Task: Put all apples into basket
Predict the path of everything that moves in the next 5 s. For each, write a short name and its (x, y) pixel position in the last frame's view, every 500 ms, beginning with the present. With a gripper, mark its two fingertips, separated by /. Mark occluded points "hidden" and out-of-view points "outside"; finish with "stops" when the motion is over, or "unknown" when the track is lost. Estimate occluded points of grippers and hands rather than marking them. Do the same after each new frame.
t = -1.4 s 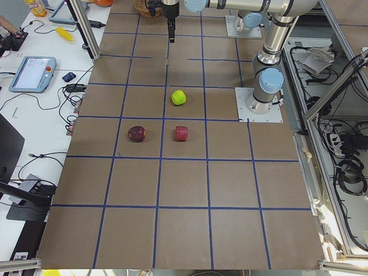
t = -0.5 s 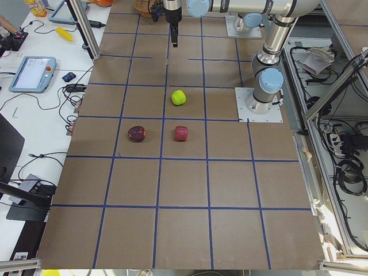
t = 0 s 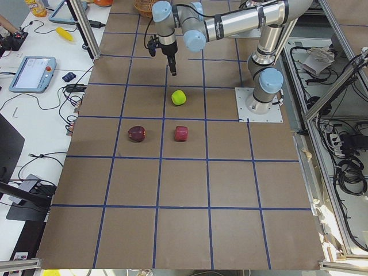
green apple: (179, 98) (179, 98) (179, 98) (178, 93) (175, 77) (172, 60) (170, 53) (170, 54) (169, 55) hidden hidden
robot's left gripper: (176, 80)/(174, 68) (180, 98)/(176, 87) (179, 103)/(176, 92) (179, 102)/(176, 92) (173, 78)/(168, 69) (173, 58)/(166, 50) (174, 58)/(167, 49) (171, 58)/(164, 49) (170, 70)/(167, 60) (173, 89)/(173, 77) (174, 120)/(178, 106)
robot's right gripper: outside outside outside outside outside outside outside outside (168, 15)/(168, 8) (168, 35)/(167, 27) (170, 48)/(167, 41)

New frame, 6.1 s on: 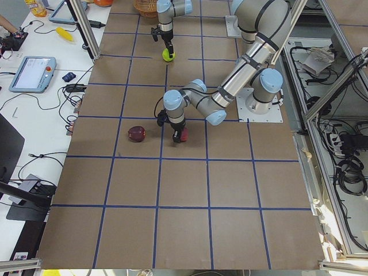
red-yellow apple: (181, 133) (178, 119) (175, 104) (172, 87) (170, 61) (170, 57) stops
robot's left gripper: (179, 142)/(183, 129) (175, 130)/(177, 119) (173, 109)/(174, 98) (173, 81)/(171, 72) (172, 65)/(168, 57) (173, 63)/(168, 53) (168, 60)/(162, 49) (162, 69)/(158, 58) (156, 94)/(157, 81) (143, 119)/(147, 106) (133, 136)/(139, 124)
robot's right gripper: (172, 59)/(169, 52) (166, 40)/(165, 33) (155, 1)/outside outside outside outside outside (153, 2)/outside (159, 27)/(160, 20) (168, 46)/(167, 39) (173, 54)/(171, 47)

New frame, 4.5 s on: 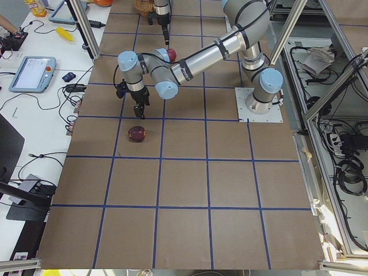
red-yellow apple: (170, 56) (170, 56) (169, 54) (162, 36) (154, 18) (149, 6) hidden hidden hidden hidden hidden
dark red apple: (137, 134) (137, 134) (137, 134) (137, 134) (137, 135) (139, 127) (145, 106) (151, 86) (157, 67) (161, 58) (163, 57)
robot's left gripper: (143, 119)/(147, 106) (133, 136)/(139, 124) (133, 139)/(138, 125) (135, 139)/(139, 126) (137, 143)/(141, 129) (138, 140)/(141, 128) (143, 118)/(145, 107) (155, 91)/(154, 81) (160, 71)/(157, 63) (169, 63)/(165, 55) (170, 60)/(166, 51)
robot's right gripper: (168, 46)/(167, 39) (173, 54)/(171, 47) (173, 59)/(171, 52) (170, 60)/(168, 54) (157, 37)/(157, 31) (148, 3)/outside outside (151, 1)/outside outside outside outside

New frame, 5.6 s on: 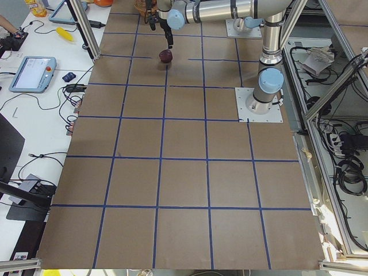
dark red apple: (166, 56) (166, 56) (166, 56) (166, 56) (162, 47) (156, 36) (151, 24) (149, 17) (148, 11) (147, 6) (147, 6)
robot's left gripper: (170, 49)/(167, 39) (176, 39)/(175, 27) (178, 38)/(178, 26) (177, 40)/(178, 28) (174, 40)/(176, 28) stops
robot's right gripper: (151, 15)/(152, 8) (155, 37)/(154, 31) (162, 53)/(161, 46) (167, 58)/(165, 51) (169, 61)/(168, 53) (165, 57)/(164, 51) (150, 23)/(152, 17) (147, 3)/outside (148, 3)/outside (149, 5)/outside outside

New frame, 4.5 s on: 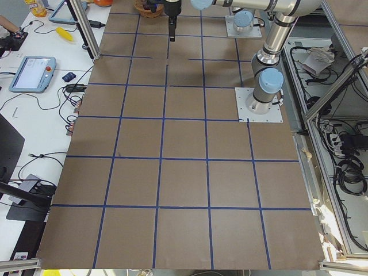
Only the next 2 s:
robot's right gripper: (149, 5)/outside outside outside outside outside

